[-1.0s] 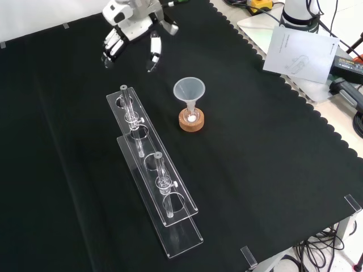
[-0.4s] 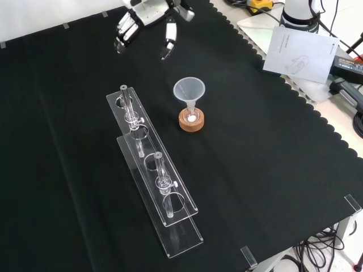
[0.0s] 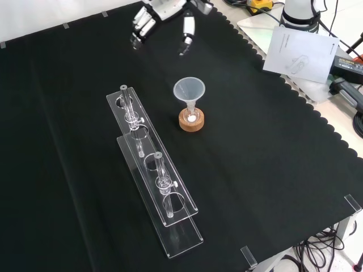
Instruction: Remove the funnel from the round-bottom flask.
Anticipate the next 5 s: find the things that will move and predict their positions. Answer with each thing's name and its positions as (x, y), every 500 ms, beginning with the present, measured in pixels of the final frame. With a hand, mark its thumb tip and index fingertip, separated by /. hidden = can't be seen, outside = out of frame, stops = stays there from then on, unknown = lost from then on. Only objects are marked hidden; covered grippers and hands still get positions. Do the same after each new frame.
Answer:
translucent plastic funnel: (189, 93) (189, 93) (189, 93) (189, 93) (189, 93) (189, 93) (189, 93) (189, 93) (189, 93) (190, 91) (190, 84)
white five-fingered robot hand: (181, 54)/(136, 48) (207, 61)/(157, 58) (220, 72)/(167, 72) (224, 81)/(172, 85) (222, 86)/(170, 91) (218, 90)/(167, 95) (216, 93)/(165, 99) (215, 95)/(165, 101) (213, 98)/(168, 103) (210, 97)/(170, 99) (209, 92)/(171, 91)

